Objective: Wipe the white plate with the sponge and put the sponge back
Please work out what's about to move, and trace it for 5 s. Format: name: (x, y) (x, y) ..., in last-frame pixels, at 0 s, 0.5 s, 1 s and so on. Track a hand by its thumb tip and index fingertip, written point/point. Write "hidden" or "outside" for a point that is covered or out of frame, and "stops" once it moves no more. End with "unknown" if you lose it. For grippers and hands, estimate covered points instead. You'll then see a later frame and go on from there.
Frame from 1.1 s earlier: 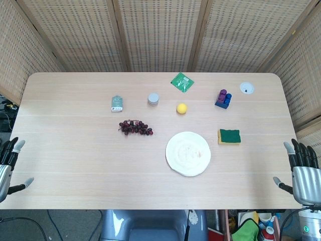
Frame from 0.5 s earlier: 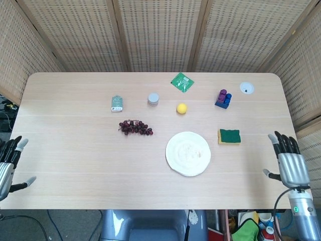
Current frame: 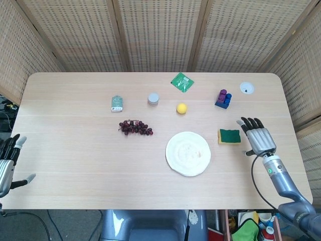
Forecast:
green and yellow sponge: (229, 137) (229, 137) (229, 137) (220, 138) (202, 141) (187, 156) (194, 157) (198, 156) (197, 153) stops
white plate: (188, 154) (188, 154) (188, 154) (188, 154) (188, 154) (188, 154) (189, 153) (194, 153) stops
left robot hand: (35, 175)/(26, 137) (33, 172)/(23, 134) (32, 170)/(21, 133) (32, 170)/(21, 133) (33, 170)/(22, 133) (32, 170)/(22, 133) (33, 170)/(23, 133) stops
right robot hand: (243, 152)/(237, 121) (235, 145)/(227, 124) (228, 143)/(220, 125) (220, 145)/(212, 128) (205, 149)/(195, 133) (191, 163)/(179, 147) (197, 163)/(186, 148) (200, 162)/(190, 147) (199, 160)/(189, 145) (200, 157)/(191, 142) (201, 158)/(192, 143)

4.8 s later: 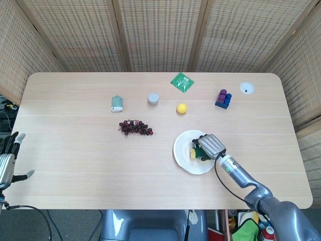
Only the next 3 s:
green and yellow sponge: (200, 153) (199, 150) (195, 155) (193, 154) (203, 133) (215, 131) (218, 132)
right robot hand: (202, 160)/(193, 144) (200, 157)/(191, 142) (197, 161)/(188, 146) (194, 160)/(186, 145) (204, 140)/(197, 124) (214, 138)/(207, 115) (215, 143)/(210, 112)

